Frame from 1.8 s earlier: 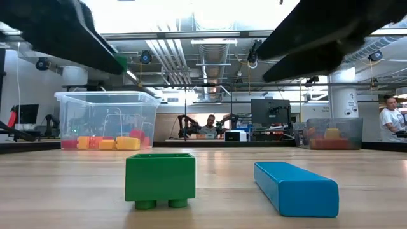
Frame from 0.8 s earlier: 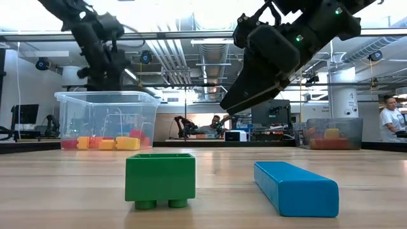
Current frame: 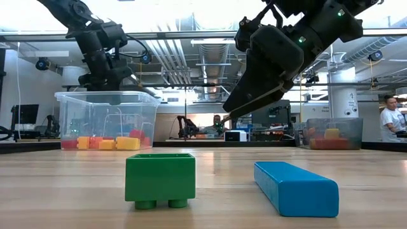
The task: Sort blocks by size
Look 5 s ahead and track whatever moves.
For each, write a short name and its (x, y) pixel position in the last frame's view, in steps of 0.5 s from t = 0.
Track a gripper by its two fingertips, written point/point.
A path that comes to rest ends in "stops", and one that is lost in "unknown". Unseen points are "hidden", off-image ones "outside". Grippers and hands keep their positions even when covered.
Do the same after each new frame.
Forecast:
small green block: (114, 100) (112, 101) (107, 111) (102, 122) (97, 132) stops
left gripper: (119, 102)/(110, 102) (118, 102)/(106, 102) (123, 82)/(116, 81) (127, 63)/(125, 59) (131, 43)/(135, 37) (130, 33)/(134, 25) (133, 20)/(139, 13) (130, 17)/(138, 10) (129, 18)/(137, 10) (150, 20)/(159, 12) (170, 22)/(180, 15)
right gripper: (225, 108)/(231, 116) (225, 108)/(231, 116) (220, 102)/(228, 112) (216, 96)/(225, 107) (211, 90)/(221, 103) (223, 43)/(222, 87) (213, 0)/(207, 64) (165, 167)/(181, 149) (161, 185)/(170, 173) outside outside

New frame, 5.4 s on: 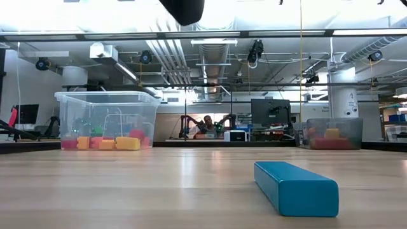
green studded brick: hidden hidden hidden (130, 17) (127, 59) hidden (111, 135) stops
left gripper: (187, 24)/(198, 17) (182, 21)/(196, 15) (182, 24)/(196, 17) (134, 34)/(130, 13) (132, 66)/(126, 61) (121, 90)/(112, 89) (122, 93)/(114, 94) (128, 73)/(127, 71) (120, 43)/(123, 38) (118, 23)/(120, 17) (120, 22)/(122, 17)
right gripper: outside outside outside (231, 0)/(211, 18) (244, 27)/(247, 45) (241, 37)/(249, 52) (244, 39)/(249, 54) (259, 66)/(255, 73) (322, 85)/(277, 99) (388, 125)/(316, 66) (354, 191)/(329, 144)

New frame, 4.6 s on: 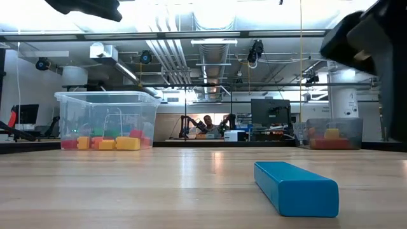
long blue block: (296, 189) (296, 189) (212, 173) (219, 161) (226, 148) (244, 133) (307, 104) hidden hidden hidden hidden
left gripper: (119, 20)/(121, 15) (120, 23)/(122, 17) (120, 24)/(121, 18) (120, 29)/(122, 23) (120, 33)/(122, 27) (119, 37)/(122, 31) (119, 38)/(122, 32) (119, 39)/(121, 32) (118, 39)/(121, 33) (148, 23)/(130, 31) (155, 12)/(128, 33)
right gripper: (397, 138)/(324, 52) (343, 205)/(331, 167) (220, 135)/(212, 130) (228, 138)/(221, 132) (235, 142)/(231, 135) (253, 139)/(249, 132) (310, 108)/(304, 103) (292, 96)/(291, 92) (256, 88)/(259, 86) (231, 53)/(250, 62) (232, 29)/(256, 47)

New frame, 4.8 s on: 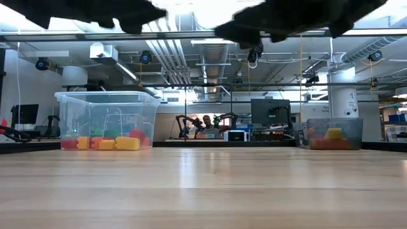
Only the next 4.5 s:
left gripper: (165, 13)/(135, 31) (139, 11)/(117, 36) (112, 8)/(100, 41) (85, 6)/(83, 46) (99, 36)/(84, 62) (101, 49)/(86, 70) stops
right gripper: (216, 31)/(244, 47) (258, 25)/(275, 48) (300, 19)/(307, 48) (342, 13)/(339, 48) (350, 22)/(339, 51) (351, 29)/(339, 64) (355, 31)/(334, 70) (347, 33)/(319, 55) (357, 30)/(325, 49) (370, 18)/(331, 43)

